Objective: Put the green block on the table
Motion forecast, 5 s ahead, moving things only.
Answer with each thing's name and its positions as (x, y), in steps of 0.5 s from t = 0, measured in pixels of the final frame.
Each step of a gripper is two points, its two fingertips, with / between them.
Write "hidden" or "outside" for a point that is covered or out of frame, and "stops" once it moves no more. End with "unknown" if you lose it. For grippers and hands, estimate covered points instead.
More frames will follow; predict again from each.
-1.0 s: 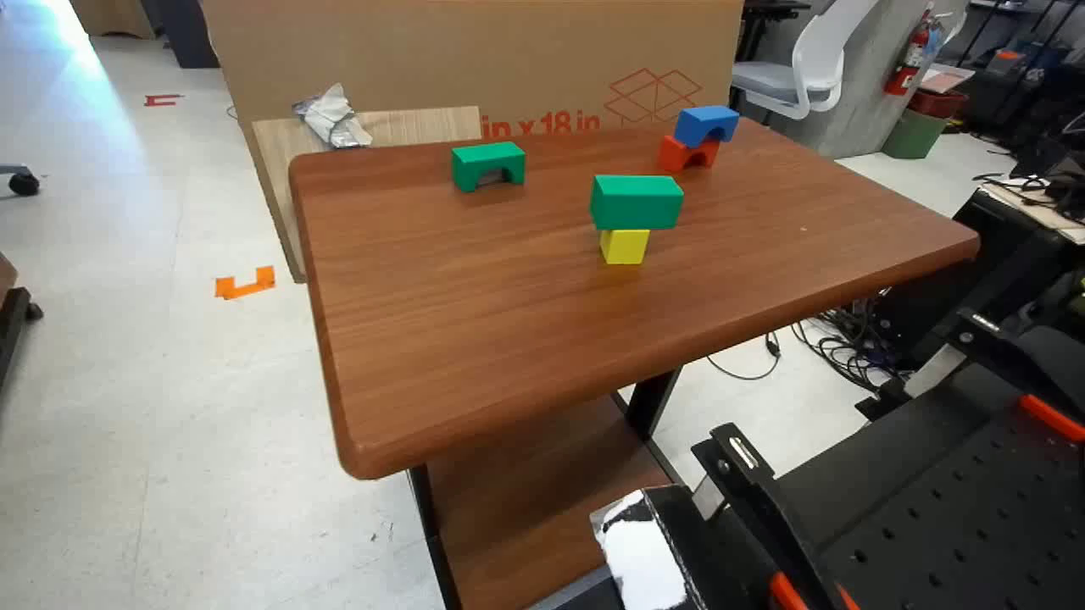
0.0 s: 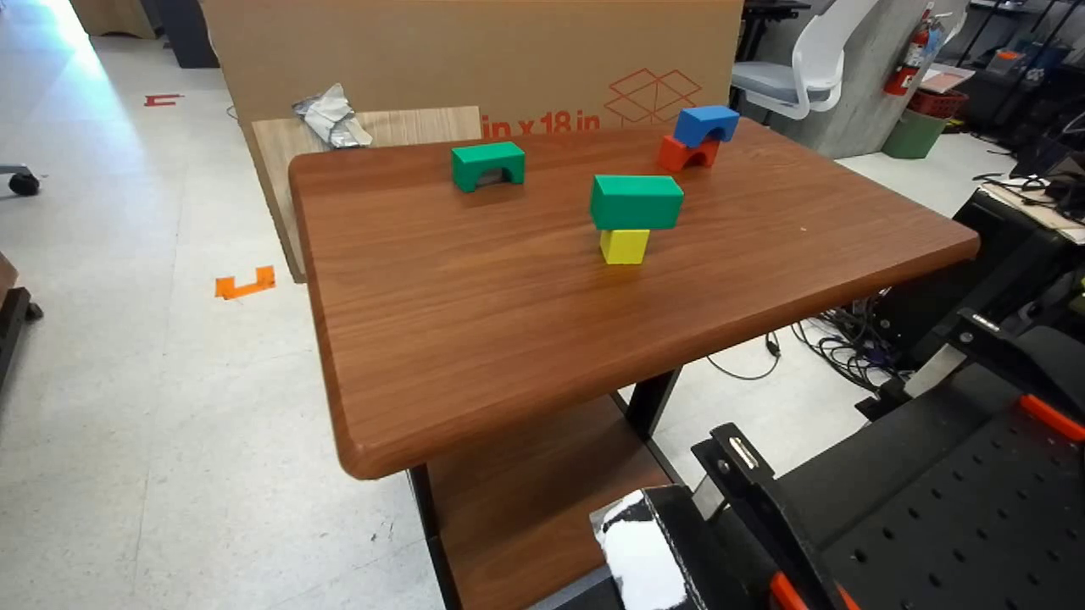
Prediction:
green rectangular block: (637, 202) (637, 202) (637, 202) (637, 202) (637, 202) (637, 202) (637, 202) (636, 203) (630, 202) (643, 179) (704, 131)
gripper: outside outside outside (847, 39)/(729, 34) (760, 102)/(652, 99) (710, 143)/(604, 143) (691, 171)/(585, 175) (683, 182)/(576, 187) (661, 199)/(587, 203) (666, 176)/(594, 178) (745, 117)/(684, 127)

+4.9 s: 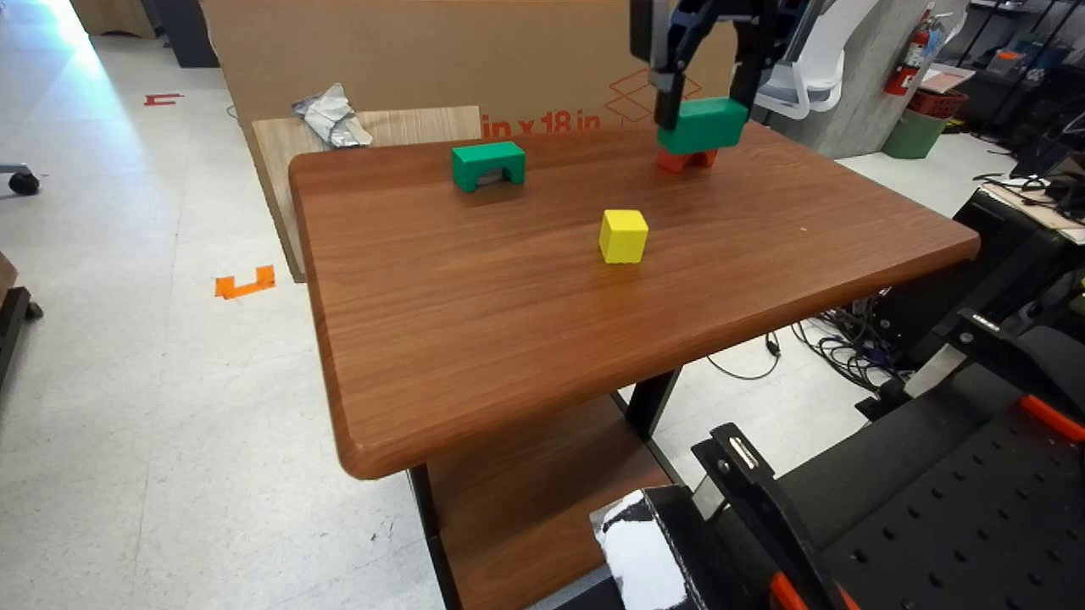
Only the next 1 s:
green rectangular block: (702, 125) (720, 165) (722, 183)
gripper: (732, 120)/(668, 127) (758, 147)/(705, 163) (745, 169)/(695, 186)

